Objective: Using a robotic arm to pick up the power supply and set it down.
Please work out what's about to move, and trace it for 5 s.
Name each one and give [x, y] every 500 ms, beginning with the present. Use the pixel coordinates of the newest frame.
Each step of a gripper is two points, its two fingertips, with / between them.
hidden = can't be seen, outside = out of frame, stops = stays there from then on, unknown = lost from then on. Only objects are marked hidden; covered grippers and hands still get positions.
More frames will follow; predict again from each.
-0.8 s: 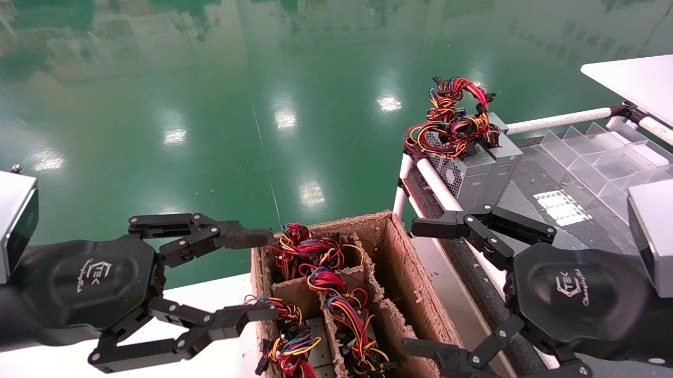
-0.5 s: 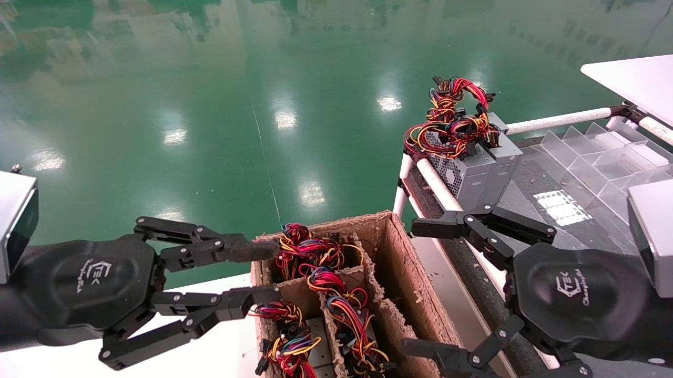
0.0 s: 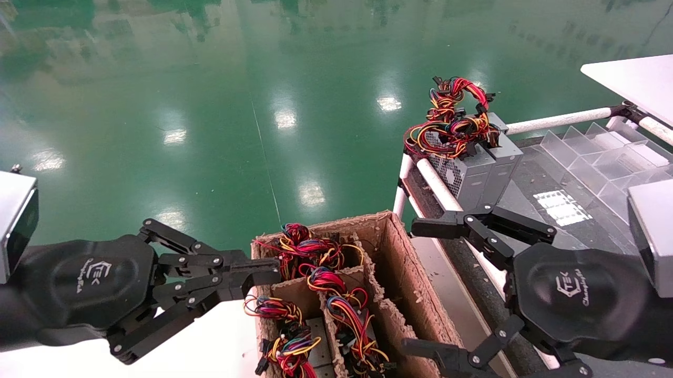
gray power supply with colored cables: [361, 354] [361, 354] [361, 354] [361, 354] [361, 354] [361, 354] [361, 354] [361, 356] [365, 350] [380, 316] [446, 233]
robot's left gripper: [279, 279]/[279, 265] [280, 276]/[280, 268] [278, 291]/[278, 254] [269, 317]/[270, 235] [257, 336]/[260, 224] stops
robot's right gripper: [405, 344]/[411, 249] [405, 344]/[411, 249] [402, 338]/[411, 261] [378, 363]/[389, 304] [352, 368]/[364, 314] [336, 367]/[349, 318] [332, 359]/[343, 322] [333, 344]/[338, 328] [339, 322]/[340, 318] [362, 259]/[363, 255] [457, 136]/[458, 133]

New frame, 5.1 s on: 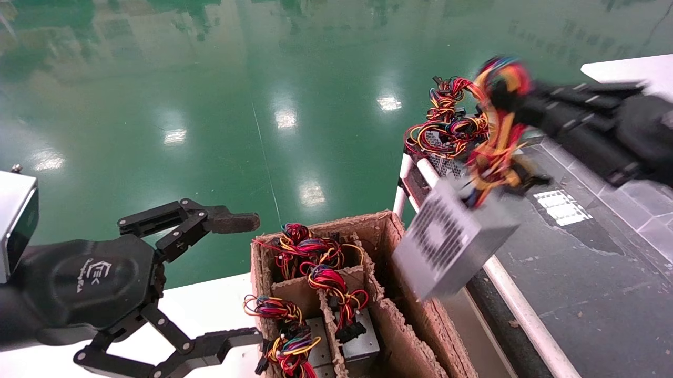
gray power supply with colored cables: [466, 211] [569, 184] [573, 179] [565, 158] [538, 155] [544, 161] [538, 159] [525, 153] [519, 152] stops
robot's right gripper: [485, 113]/[487, 110] [594, 79]/[597, 76] [604, 94]/[607, 92] [583, 80]/[587, 79] [552, 80]/[555, 79] [559, 88]/[562, 87] [553, 87]/[556, 85] [521, 82]/[524, 80] [509, 86]/[511, 84] [516, 82]/[524, 77] [524, 41]/[549, 29]

